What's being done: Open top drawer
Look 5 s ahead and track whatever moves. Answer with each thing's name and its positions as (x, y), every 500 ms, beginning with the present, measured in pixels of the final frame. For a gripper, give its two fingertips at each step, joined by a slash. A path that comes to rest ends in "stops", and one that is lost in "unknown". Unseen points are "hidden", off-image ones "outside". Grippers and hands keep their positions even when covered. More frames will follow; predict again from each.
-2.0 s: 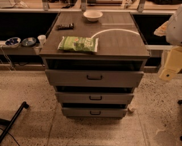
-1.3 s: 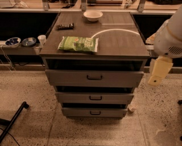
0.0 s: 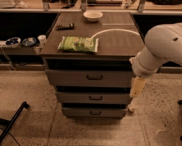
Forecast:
robot gripper with yellow fingers: (130, 60)/(133, 97) (119, 65)/(123, 98) (113, 68)/(118, 98) (113, 67)/(116, 93) (113, 66)/(116, 90) (113, 68)/(117, 91) (111, 72)/(116, 95) (111, 74)/(117, 97) (111, 76)/(118, 95) (109, 72)/(114, 89) (108, 74)/(113, 90)

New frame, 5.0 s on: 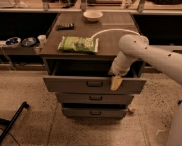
gray top drawer: (94, 77) (94, 78) (94, 80) (94, 84) (94, 87) stops
robot gripper with yellow fingers: (108, 74)/(113, 90) (110, 80)/(115, 95) (112, 84)/(117, 100) (115, 89)/(123, 106) (118, 90)/(128, 111) (114, 83)/(122, 98) (109, 83)/(112, 86) (104, 86)/(107, 89) (104, 92)/(107, 94) (104, 96)/(107, 98) (104, 97)/(107, 99)

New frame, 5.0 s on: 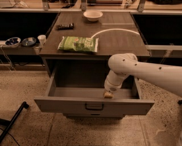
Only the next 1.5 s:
gray top drawer: (94, 88) (94, 90) (94, 91) (94, 93)
robot gripper with yellow fingers: (104, 97)/(107, 99) (104, 99)/(107, 102) (105, 102)/(108, 104) (106, 104)/(109, 106)

